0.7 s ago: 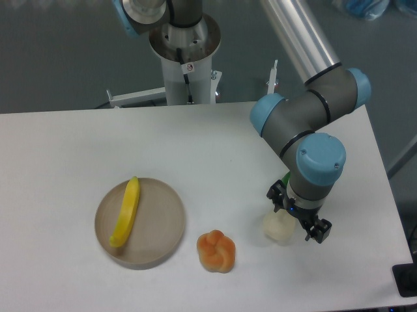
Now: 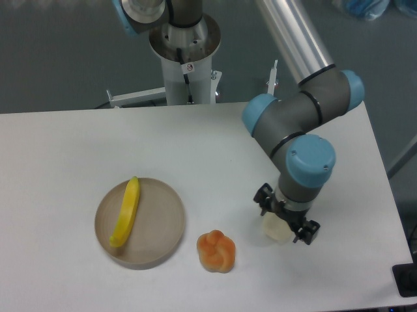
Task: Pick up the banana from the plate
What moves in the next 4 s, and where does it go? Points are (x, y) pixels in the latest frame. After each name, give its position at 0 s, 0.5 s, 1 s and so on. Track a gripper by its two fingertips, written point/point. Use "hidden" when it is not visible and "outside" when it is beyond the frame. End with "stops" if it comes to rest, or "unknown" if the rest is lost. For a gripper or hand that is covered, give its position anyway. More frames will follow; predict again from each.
yellow banana: (126, 213) (126, 213) (126, 213) (126, 213) (126, 213) (134, 211) (145, 209) (213, 203) (266, 199)
gripper: (297, 237)/(267, 213) (219, 243)/(188, 222) (160, 235)/(129, 217) (148, 221)/(116, 207) (137, 222)/(106, 212) (122, 220)/(121, 220) (142, 218)/(141, 218) (203, 209)/(203, 209) (275, 209)/(275, 209)

